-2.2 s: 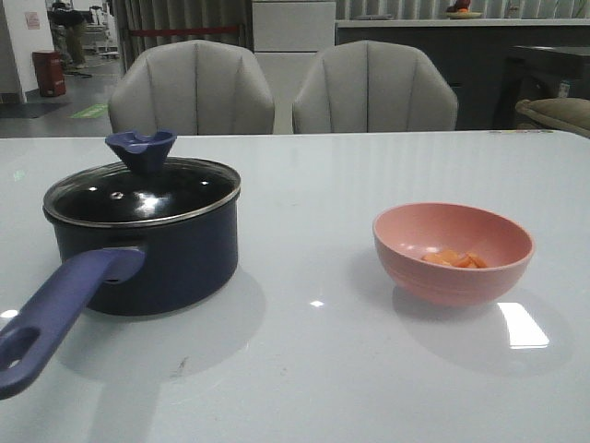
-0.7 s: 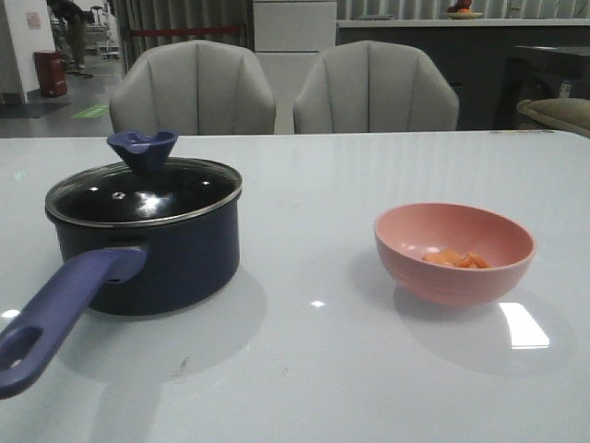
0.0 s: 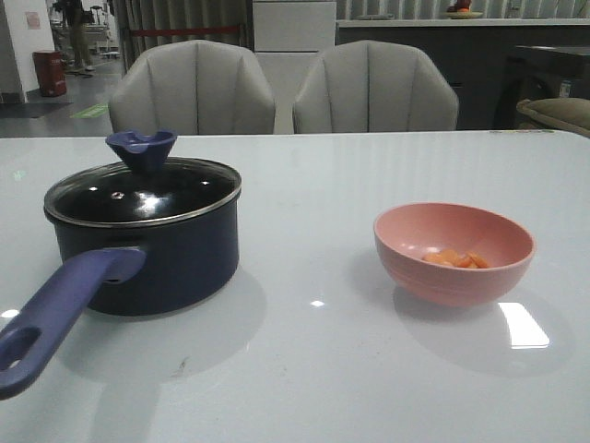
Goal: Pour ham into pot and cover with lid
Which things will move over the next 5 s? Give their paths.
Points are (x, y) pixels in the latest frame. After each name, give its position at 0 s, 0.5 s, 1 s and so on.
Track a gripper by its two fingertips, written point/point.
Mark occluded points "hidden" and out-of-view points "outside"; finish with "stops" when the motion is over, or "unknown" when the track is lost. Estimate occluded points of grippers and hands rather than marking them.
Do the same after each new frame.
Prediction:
glass lid with blue knob: (143, 187) (143, 187) (143, 187) (143, 187) (143, 187) (143, 187) (139, 181) (130, 167) (119, 156) (81, 193) (42, 230)
robot's left gripper: outside outside outside (39, 96)/(119, 83) (174, 153)/(246, 150) (176, 187)/(246, 184) (189, 202)/(252, 200) (194, 200)/(243, 198) (175, 164)/(224, 166) (36, 124)/(89, 126) outside/(3, 232)

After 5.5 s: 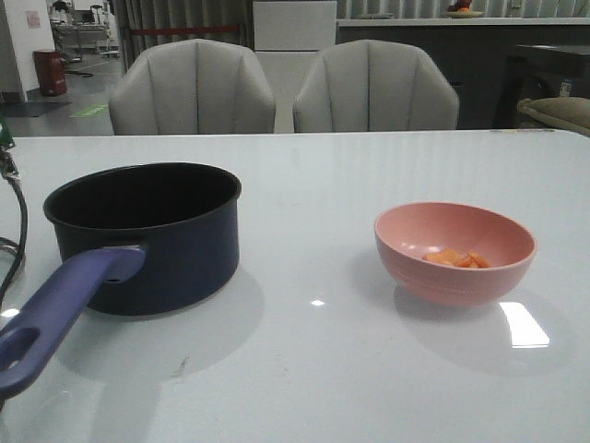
robot's left gripper: outside/(10, 307) outside/(16, 305) outside/(21, 300) outside/(14, 198) outside outside outside stops
robot's right gripper: outside outside outside outside outside outside outside outside outside (554, 120)/outside (507, 204)/(546, 208)

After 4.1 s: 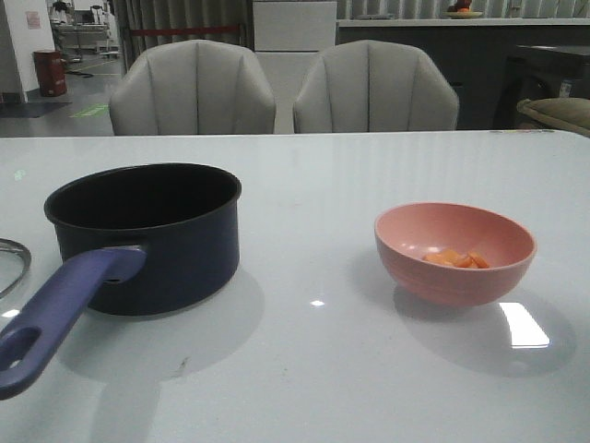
pink bowl: (454, 254) (454, 251) (454, 249) (454, 241) (313, 102) (186, 33) (117, 87) (136, 129) (158, 78) (251, 100) (357, 139)
orange ham slices: (455, 261) (455, 259) (454, 257) (455, 250) (314, 126) (190, 73) (136, 150) (147, 197) hidden hidden hidden
robot's right gripper: outside (532, 142)/outside (512, 213)/(539, 216) (509, 194)/(528, 196) (381, 24)/(399, 26) outside outside (165, 35)/(173, 15) outside outside (328, 3)/(344, 4)

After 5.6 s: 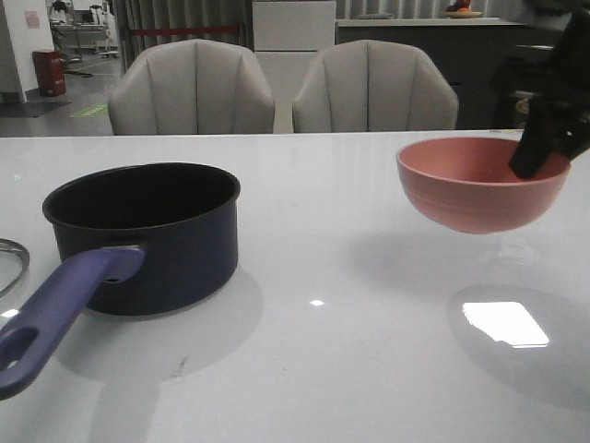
pink bowl: (482, 185) (481, 244) (480, 255) stops
robot's left gripper: outside outside outside outside outside outside outside outside outside outside/(25, 302) outside/(13, 321)
robot's right gripper: (529, 123)/(546, 124) (517, 204)/(541, 206) (518, 131)/(558, 134) outside outside stops

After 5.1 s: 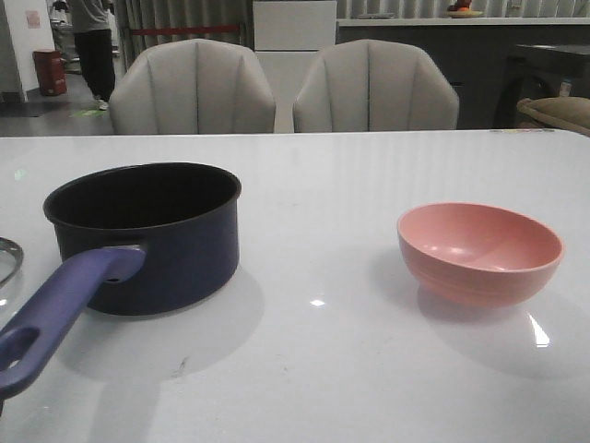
glass lid with blue knob: (2, 262) (22, 147) (118, 150) (136, 177) (147, 182) (141, 184) stops
robot's left gripper: outside/(10, 318) (15, 172)/(66, 166) (168, 178)/(214, 176) (188, 200)/(231, 199) (197, 211)/(245, 210) (186, 205)/(238, 205) (171, 209)/(223, 212) (181, 212)/(234, 210) (171, 141)/(225, 140) (34, 42)/(99, 45) outside

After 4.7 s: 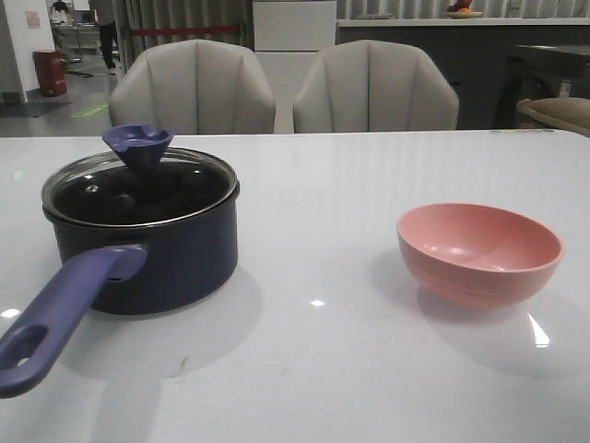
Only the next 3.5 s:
robot's left gripper: outside/(26, 32) outside outside stops

